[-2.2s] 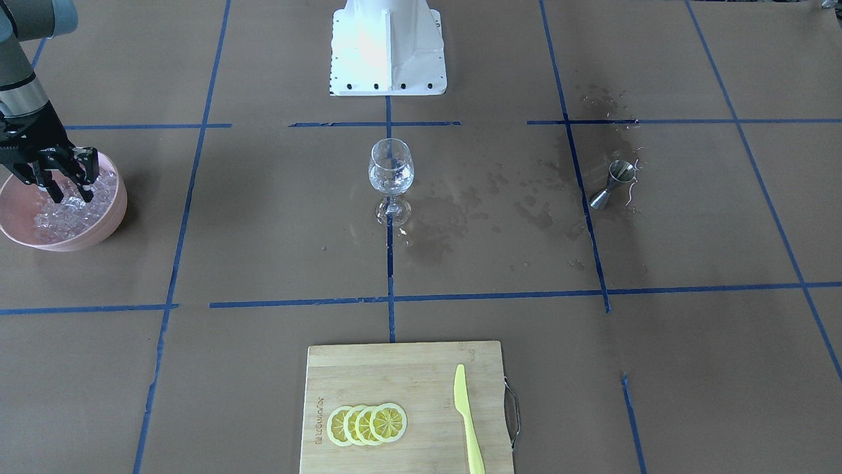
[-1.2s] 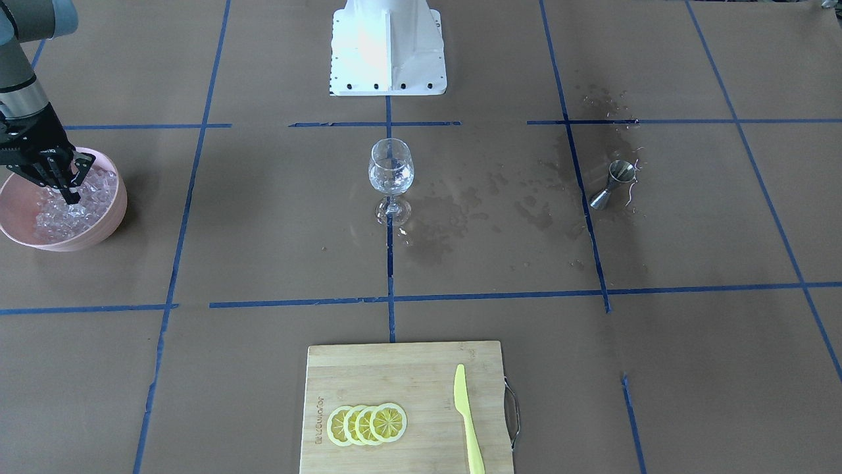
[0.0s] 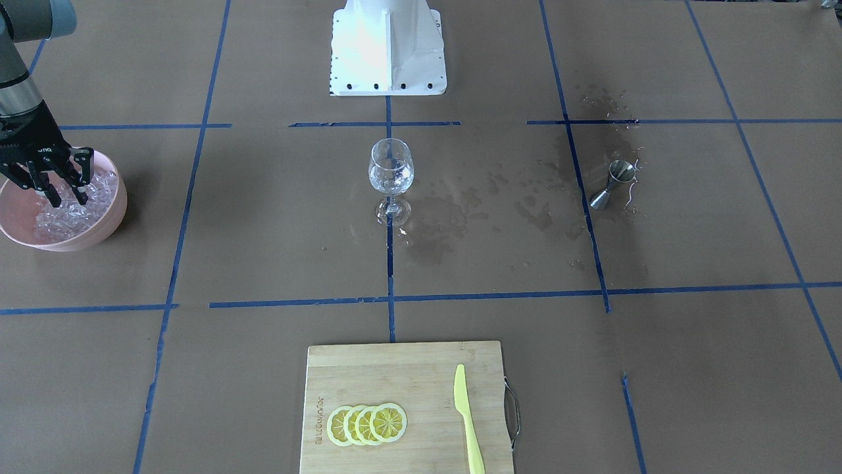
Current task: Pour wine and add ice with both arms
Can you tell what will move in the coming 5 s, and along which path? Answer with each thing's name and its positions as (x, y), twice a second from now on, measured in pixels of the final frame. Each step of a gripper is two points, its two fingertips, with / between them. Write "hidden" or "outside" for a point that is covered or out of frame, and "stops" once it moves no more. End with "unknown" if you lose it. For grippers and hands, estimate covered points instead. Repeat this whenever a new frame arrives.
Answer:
clear ice cube: (70, 212) (70, 212) (70, 212) (70, 212) (70, 212) (70, 212) (70, 212) (78, 211) (98, 208) (164, 195) (281, 169)
robot's right gripper: (85, 203)/(60, 205) (89, 206)/(64, 209) (87, 208)/(61, 211) (86, 210)/(61, 212) (88, 211)/(63, 214) (85, 213)/(62, 215) (81, 213)/(69, 215) (68, 207)/(56, 209) (80, 200)/(67, 204) (177, 202)/(164, 205) (301, 165)/(288, 167)

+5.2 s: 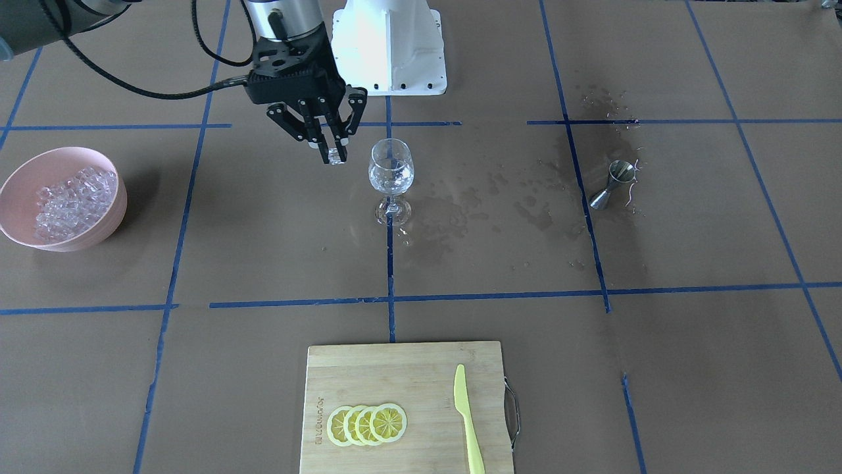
clear ice cube: (334, 157) (365, 142) (387, 142) (390, 167) (391, 175) stops
robot's right gripper: (340, 159)/(327, 160) (384, 142)/(371, 143) (394, 136)/(382, 137) (407, 138)/(380, 139) (404, 141)/(357, 142) (307, 153)/(246, 157) (145, 169)/(75, 177) outside outside outside outside

